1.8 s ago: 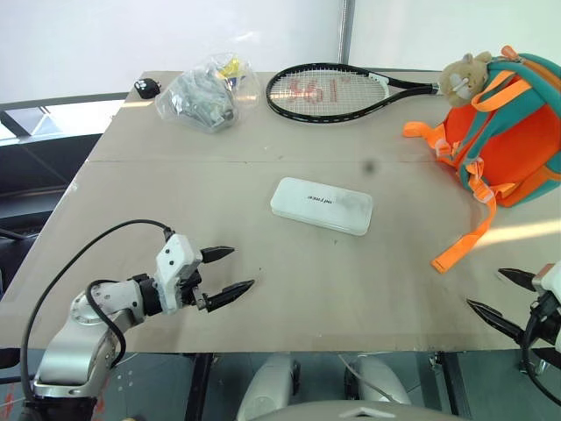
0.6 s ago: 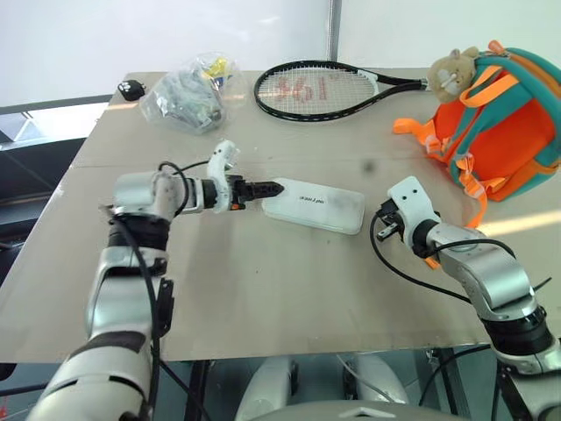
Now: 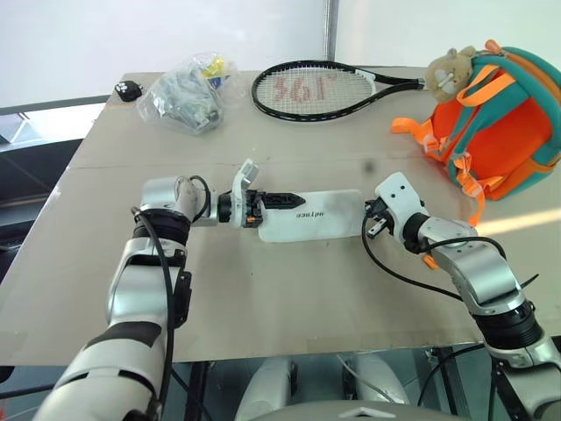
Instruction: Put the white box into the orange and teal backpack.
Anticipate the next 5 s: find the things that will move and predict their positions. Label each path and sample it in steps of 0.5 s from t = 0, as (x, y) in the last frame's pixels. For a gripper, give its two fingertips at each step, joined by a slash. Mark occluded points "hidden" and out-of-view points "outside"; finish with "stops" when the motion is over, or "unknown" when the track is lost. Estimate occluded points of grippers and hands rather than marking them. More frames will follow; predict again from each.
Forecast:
white box: (311, 216) (310, 218) (305, 211) (295, 194) (281, 185) (251, 165) (240, 149) (262, 146) (284, 143) hidden hidden
orange and teal backpack: (501, 124) (501, 124) (502, 124) (507, 117) (499, 108) (425, 112) (373, 120) (372, 130) (372, 140) (384, 143) (399, 147)
beige plush keychain: (449, 75) (449, 75) (450, 76) (472, 63) (481, 45) (384, 54) (322, 78) (321, 103) (321, 127) (331, 125) (343, 122)
left gripper: (306, 201)/(301, 203) (302, 207)/(297, 210) (296, 203)/(292, 207) (286, 188)/(283, 193) (274, 180)/(272, 186) (246, 160)/(245, 166) (239, 144)/(238, 151) (266, 142)/(263, 145) (293, 139)/(287, 140) (318, 146)/(306, 139) (339, 153)/(320, 137)
right gripper: (364, 210)/(369, 203) (377, 203)/(389, 193) (407, 180)/(428, 171) (449, 138)/(475, 131) (451, 109)/(462, 105) (381, 101)/(389, 98) (355, 114)/(361, 111) (369, 142)/(374, 139) (382, 170)/(387, 168) (387, 173)/(392, 170) (393, 176)/(398, 173)

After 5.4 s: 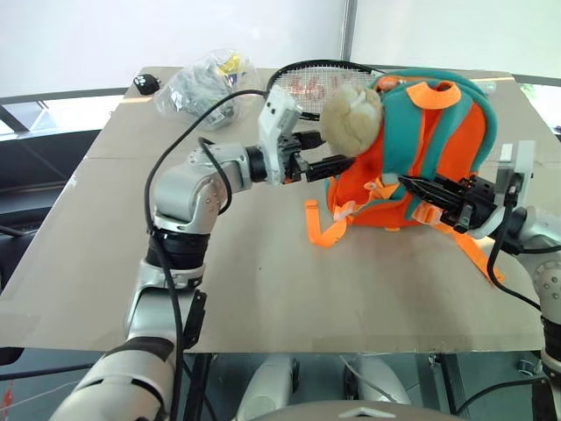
white box: hidden hidden (364, 138) (375, 139) (365, 143) hidden hidden hidden hidden (367, 116) (372, 145)
orange and teal backpack: (410, 150) (407, 148) (407, 148) (413, 152) (412, 154) (408, 153) (402, 151) (411, 151) (408, 118) (410, 98) (408, 120)
beige plush keychain: (352, 119) (337, 107) (334, 103) (339, 108) (338, 113) (334, 112) (330, 111) (339, 104) (326, 54) (307, 42) (299, 121)
left gripper: (355, 160)/(331, 135) (342, 159)/(329, 145) (337, 150)/(335, 148) (363, 146)/(360, 144) (335, 155)/(333, 152) (322, 155)/(319, 152) (316, 152)/(312, 149) (335, 132)/(320, 128) (338, 64)/(328, 63) (316, 50)/(311, 52) (309, 137)/(304, 137)
right gripper: (398, 178)/(403, 175) (402, 179)/(407, 178) (406, 185)/(410, 183) (404, 196)/(408, 193) (403, 198)/(407, 196) (403, 196)/(407, 194) (403, 193)/(408, 191) (405, 190)/(410, 188) (446, 126)/(452, 123) (484, 68)/(491, 65) (474, 82)/(481, 79)

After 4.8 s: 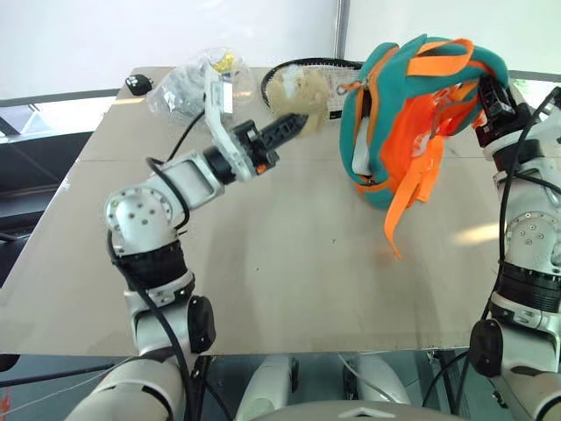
white box: (376, 139) (366, 153) hidden hidden hidden hidden (333, 129) (338, 125) hidden hidden hidden
orange and teal backpack: (414, 116) (401, 127) (366, 114) (361, 123) (358, 128) (356, 127) (368, 120) (373, 117) (377, 120) (389, 127) (399, 137)
beige plush keychain: (298, 98) (300, 154) (278, 13) (294, 50) (303, 75) (295, 73) (281, 55) (277, 97) (269, 156) (289, 175) (303, 180)
left gripper: (309, 116)/(303, 116) (309, 168)/(304, 169) (287, 15)/(281, 16) (304, 63)/(298, 63) (313, 95)/(307, 95) (305, 93)/(300, 93) (291, 72)/(285, 73) (285, 111)/(280, 112) (276, 166)/(271, 167) (295, 187)/(290, 186) (293, 212)/(271, 199)
right gripper: (481, 77)/(488, 75) (463, 89)/(470, 87) (426, 97)/(433, 95) (379, 137)/(407, 125) (348, 145)/(391, 128) (345, 120)/(382, 111) (393, 84)/(403, 81) (402, 80)/(410, 77) (404, 87)/(413, 84) (415, 111)/(424, 108) (394, 180)/(429, 160)

